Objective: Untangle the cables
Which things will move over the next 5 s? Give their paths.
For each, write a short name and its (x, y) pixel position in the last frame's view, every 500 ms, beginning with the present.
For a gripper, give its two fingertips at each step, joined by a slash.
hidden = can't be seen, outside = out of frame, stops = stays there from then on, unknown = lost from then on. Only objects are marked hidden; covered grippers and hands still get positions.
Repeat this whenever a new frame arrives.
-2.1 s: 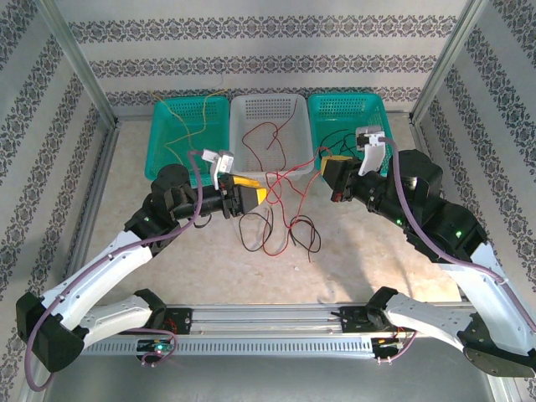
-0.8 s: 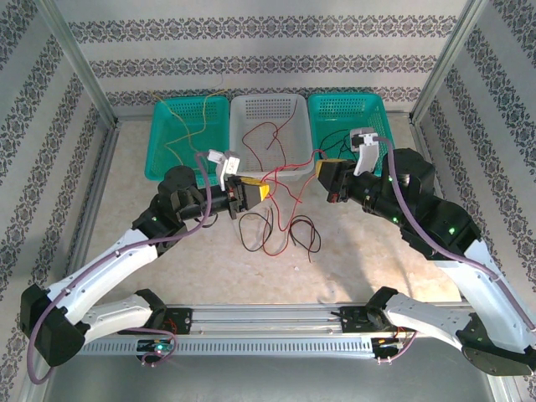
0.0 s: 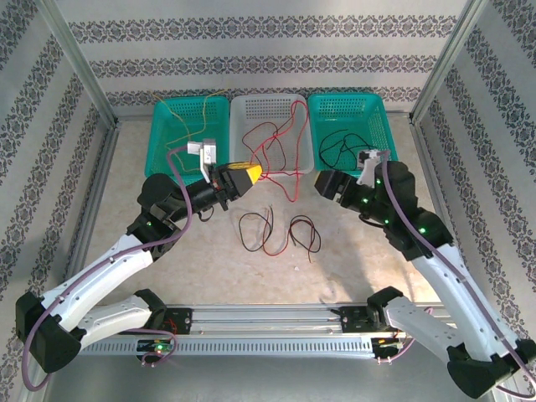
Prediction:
red cable: (280, 151) (280, 150) (282, 147) (248, 150) (256, 148) (278, 144) (300, 141) (300, 138) (300, 136) stops
robot's left gripper: (260, 168)/(260, 168) (261, 166)/(261, 166) (260, 165)/(260, 165) (173, 143)/(173, 143) (167, 158)/(167, 158) (229, 132)/(229, 132) (249, 152)/(266, 148) (245, 146)/(260, 143) (231, 197)/(244, 195) (228, 214)/(240, 212) (227, 217)/(239, 215)
robot's right gripper: (317, 177)/(334, 184) (291, 171)/(303, 175) (297, 164)/(298, 164) (351, 170)/(351, 170) (349, 155)/(350, 155) (298, 90)/(298, 90) (298, 108)/(314, 115) (315, 117)/(329, 121) (320, 132)/(331, 134) (319, 122)/(329, 125) (322, 123)/(325, 123)

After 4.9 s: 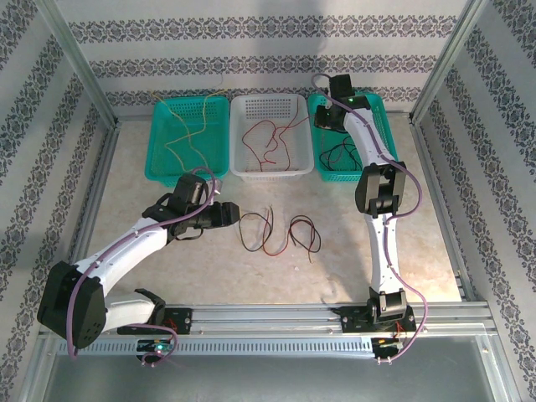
red cable: (299, 136) (300, 124) (268, 102) (265, 111) (272, 127) (278, 141) stops
robot's left gripper: (227, 216)/(239, 215) (226, 217)/(240, 215) (220, 215)/(235, 213) (221, 216)/(235, 213) (219, 217)/(234, 215) (218, 218)/(232, 216) (216, 218)/(233, 215) (217, 217)/(234, 214) (227, 221)/(244, 222) (228, 228)/(242, 231) (230, 229)/(235, 229)
robot's right gripper: (320, 123)/(326, 124) (322, 113)/(322, 113) (292, 78)/(292, 78) (296, 118)/(296, 118) (301, 126)/(301, 126) (310, 131)/(311, 131) (283, 130)/(298, 131) (319, 115)/(331, 117) (334, 144)/(342, 147) (322, 143)/(330, 145) (330, 139)/(342, 142)

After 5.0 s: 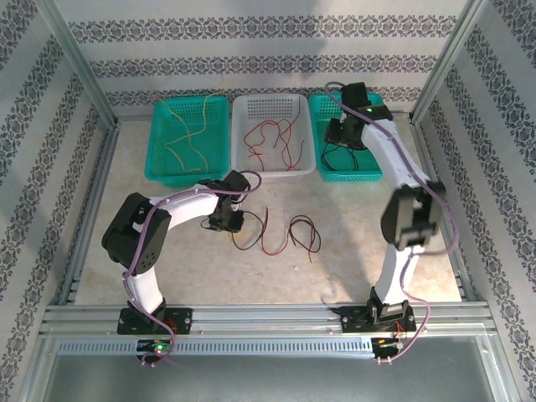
black cable: (250, 229) (255, 197) (259, 171) (264, 168) (269, 168) (271, 168) (276, 150) (286, 130) (292, 123) (310, 116) (339, 106)
red cable: (288, 234) (289, 235) (289, 235) (289, 235) (288, 234) (288, 234) (288, 229) (293, 224) (298, 222) (295, 225) (289, 230)
robot's left gripper: (231, 229)/(234, 229) (240, 202)/(240, 202) (244, 163)/(244, 163) (247, 155)/(247, 155) (253, 159)/(253, 159) (254, 162)/(255, 162) (258, 174)/(265, 177) (265, 199)/(274, 200) (274, 203)/(285, 203) (286, 201)/(287, 201) (255, 211)/(255, 211)
robot's right gripper: (330, 139)/(343, 142) (302, 173)/(321, 172) (286, 186)/(306, 184) (292, 173)/(314, 168) (282, 164)/(297, 159) (288, 161)/(288, 161) (295, 138)/(296, 138) (300, 113)/(301, 113) (307, 109)/(307, 108) (316, 102)/(316, 102) (354, 84)/(355, 84)

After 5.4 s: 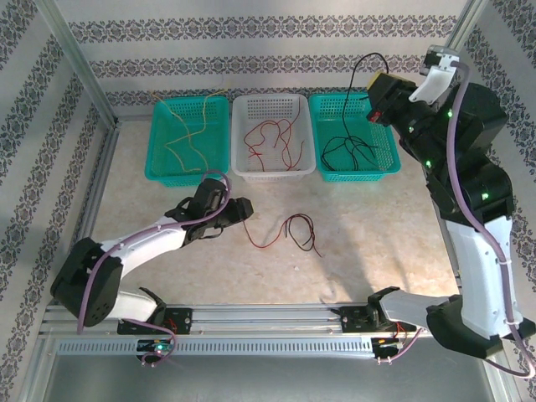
black cable: (362, 97) (360, 100) (350, 137) (342, 142) stops
black cable: (300, 231) (300, 231) (300, 231) (300, 231) (300, 231) (300, 231) (299, 232) (299, 232) (299, 230) (300, 228) (296, 186)
robot's left gripper: (241, 212)/(251, 208) (225, 189)/(240, 187) (229, 186)/(245, 186) (231, 184)/(247, 184) (242, 190)/(255, 189) (251, 215)/(262, 211) (252, 224)/(262, 220) (252, 226)/(262, 221) (252, 226)/(262, 221) (252, 226)/(262, 221) (253, 211)/(263, 206)
robot's right gripper: (375, 75)/(376, 75) (375, 64)/(375, 64) (369, 74)/(379, 81) (332, 141)/(347, 146) (310, 216)/(319, 216) (310, 218)/(316, 218) (310, 220)/(316, 220) (310, 221)/(318, 222) (310, 223)/(316, 224) (313, 219)/(313, 219) (316, 177)/(317, 176)

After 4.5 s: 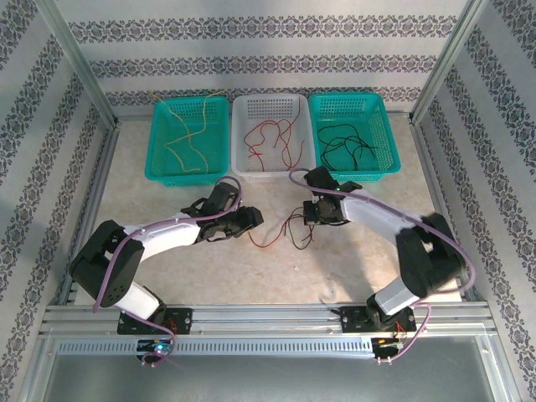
black cable: (300, 228) (296, 186) (299, 179) (298, 184) (293, 177) (286, 165) (284, 162) (287, 167) (285, 152) (280, 149) (274, 148)
red cable: (281, 227) (281, 228) (287, 225) (289, 228) (287, 226) (276, 208) (275, 204) (274, 213) (268, 237) (270, 244) (274, 247)
robot's left gripper: (252, 226)/(262, 221) (253, 210)/(263, 205) (269, 151)/(281, 156) (290, 172)/(296, 176) (291, 166)/(291, 166) (282, 146)/(282, 146) (277, 146)/(277, 146) (279, 150)/(279, 150) (274, 137)/(274, 137) (263, 126)/(263, 126) (258, 127)/(258, 127)
robot's right gripper: (313, 218)/(313, 218) (317, 176)/(317, 176) (318, 169)/(319, 169) (315, 172)/(316, 171) (308, 182)/(322, 180) (313, 209)/(316, 209) (306, 176)/(322, 177) (288, 160)/(295, 160) (294, 199)/(301, 201) (292, 195)/(310, 196) (290, 169)/(312, 164)

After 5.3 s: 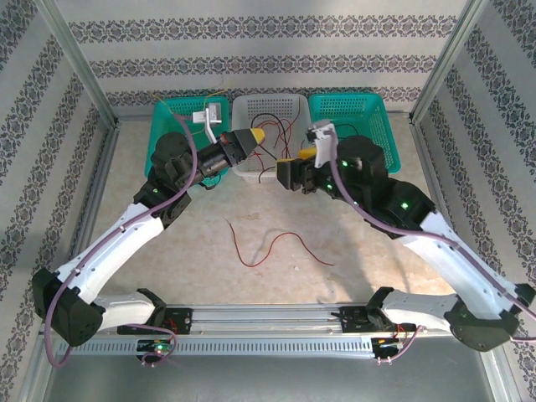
black cable: (271, 148) (265, 157) (269, 174) (328, 147) (351, 142) (348, 153) stops
red cable: (277, 249) (277, 249) (277, 249) (277, 249) (277, 249) (277, 249) (277, 249) (280, 240) (294, 196) (287, 136) (280, 98)
robot's left gripper: (262, 132)/(262, 132) (263, 134)/(263, 134) (246, 138)/(256, 138) (230, 176)/(244, 176) (239, 209)/(254, 212) (264, 235)/(275, 241) (262, 256)/(270, 261) (266, 251)/(266, 251) (293, 204)/(293, 204) (295, 171)/(295, 171) (263, 85)/(263, 85)
robot's right gripper: (278, 163)/(298, 155) (277, 170)/(278, 170) (282, 181)/(283, 180) (332, 136)/(332, 136) (346, 117)/(356, 123) (343, 153)/(359, 161) (337, 194)/(353, 201) (337, 192)/(352, 200) (318, 187)/(334, 193) (314, 188)/(329, 193) (318, 194)/(334, 199)

